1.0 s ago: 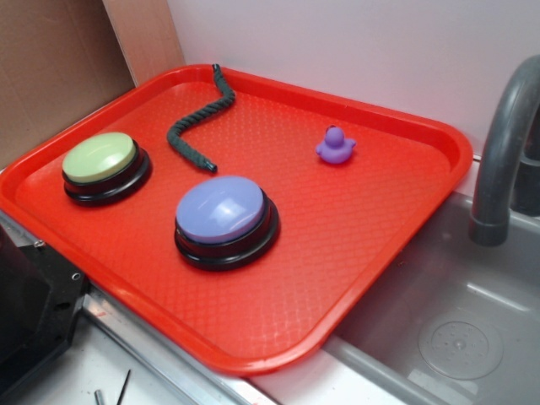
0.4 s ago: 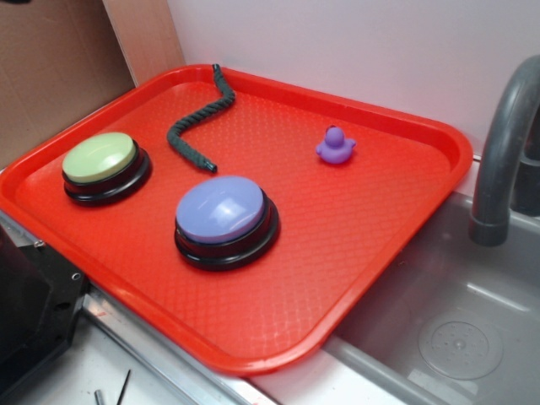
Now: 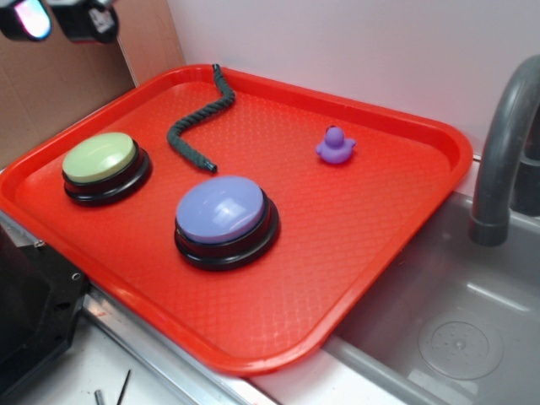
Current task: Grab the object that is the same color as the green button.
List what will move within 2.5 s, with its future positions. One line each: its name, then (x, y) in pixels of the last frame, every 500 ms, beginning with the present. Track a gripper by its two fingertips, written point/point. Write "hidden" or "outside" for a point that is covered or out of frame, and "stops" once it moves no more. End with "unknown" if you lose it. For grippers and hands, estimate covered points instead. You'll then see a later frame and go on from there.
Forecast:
dark green rope: (201, 116) (201, 116) (201, 116) (196, 119) (192, 118) (178, 119)
robot's right gripper: (42, 33)/(97, 32) (102, 85)/(158, 87) (125, 113)/(180, 117) (154, 133)/(205, 134) (163, 134)/(194, 133) (165, 134)/(180, 133)

